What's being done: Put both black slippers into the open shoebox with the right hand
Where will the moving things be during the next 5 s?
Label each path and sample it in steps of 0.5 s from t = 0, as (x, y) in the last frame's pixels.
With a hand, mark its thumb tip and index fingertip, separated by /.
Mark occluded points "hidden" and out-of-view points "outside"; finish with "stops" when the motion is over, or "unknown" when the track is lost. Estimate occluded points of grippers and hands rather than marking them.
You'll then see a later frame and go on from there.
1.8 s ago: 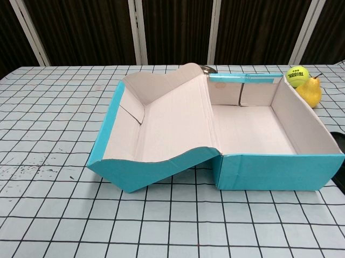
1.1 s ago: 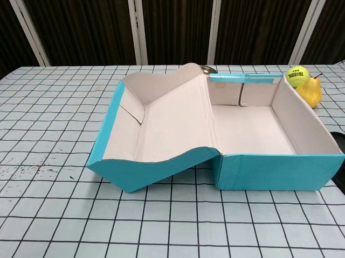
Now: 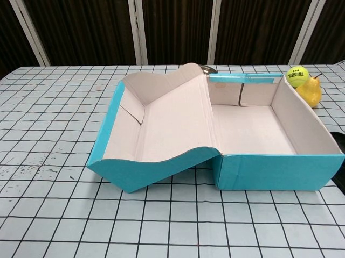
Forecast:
black slipper: (342, 160) (342, 160) (342, 160) (342, 161) (343, 163) (343, 159) hidden hidden (297, 35) (277, 42) (269, 65)
five-fingered robot hand: outside outside outside outside outside outside outside outside (307, 16)/(298, 1) (287, 26)/(279, 5) (279, 53)/(271, 25)

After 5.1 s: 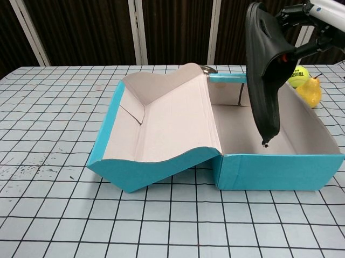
turquoise shoebox: (214, 131) (214, 131) (214, 131) (214, 133) (215, 135) (216, 138) (218, 142) (221, 146) (216, 143) (214, 139) (219, 143)
black slipper: (268, 70) (259, 86) (247, 92) (242, 99) (237, 107) (237, 117) (240, 125) (241, 131) (237, 126) (236, 124) (240, 130)
five-fingered robot hand: (278, 59)/(271, 30) (269, 76)/(261, 46) (257, 82)/(251, 52) (252, 90)/(246, 59) (248, 100)/(242, 69) (247, 112)/(240, 81) (249, 120)/(239, 91) (249, 126)/(238, 97) (243, 123)/(234, 96) (243, 123)/(234, 95) (248, 126)/(237, 99)

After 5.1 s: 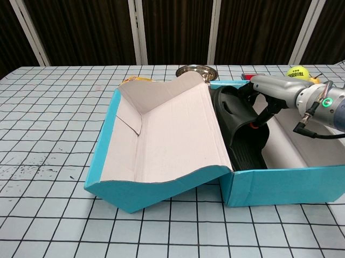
turquoise shoebox: (220, 144) (222, 146) (224, 153) (226, 155) (227, 155) (232, 154) (237, 154) stops
black slipper: (241, 132) (243, 134) (248, 143) (250, 145) (252, 145) (257, 144) stops
five-fingered robot hand: (249, 127)/(238, 99) (250, 130)/(238, 102) (253, 137)/(240, 108) (255, 137)/(240, 108) (257, 134)/(241, 105) (266, 133)/(244, 103) (274, 137)/(244, 98) (287, 124)/(256, 85) (326, 88)/(298, 46) outside outside

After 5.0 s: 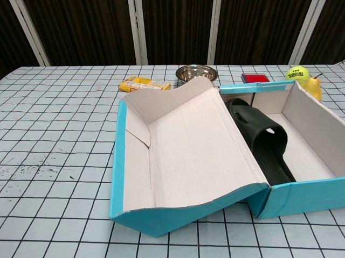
black slipper: hidden hidden hidden hidden hidden hidden hidden hidden (342, 38) (328, 61) (329, 73)

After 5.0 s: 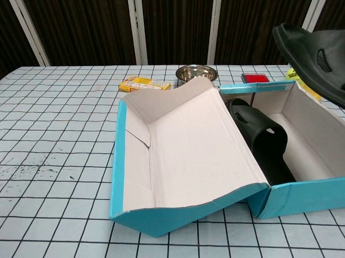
turquoise shoebox: (237, 154) (237, 154) (237, 154) (237, 154) (237, 154) (237, 154) (237, 154) (237, 154) (240, 149) (243, 143) (243, 143)
black slipper: (260, 144) (260, 144) (260, 144) (260, 144) (260, 144) (260, 144) (260, 144) (260, 143) (263, 138) (265, 134) (265, 134)
black slipper: (329, 73) (331, 85) (320, 99) (314, 110) (309, 116) (306, 120) (304, 128) (302, 134) stops
five-fingered robot hand: outside outside (344, 108)/(326, 68) (340, 115)/(315, 79) (332, 120)/(308, 86) (323, 122)/(303, 90) (323, 132)/(300, 97) (319, 138)/(297, 102) (318, 143)/(298, 105) (320, 151)/(303, 110) (322, 155)/(306, 112)

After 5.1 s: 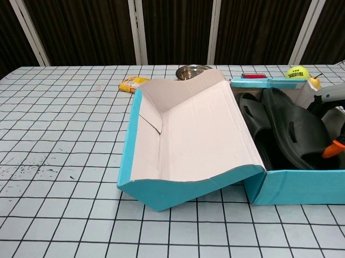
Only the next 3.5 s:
black slipper: (265, 134) (269, 138) (268, 139) (269, 139) stops
black slipper: (302, 136) (308, 140) (309, 140) (311, 139) (314, 139) stops
five-fingered robot hand: (323, 156)/(306, 113) (335, 160)/(308, 115) (340, 158)/(306, 113) (343, 152)/(305, 108) (344, 147)/(308, 106) (344, 144)/(310, 105) outside outside

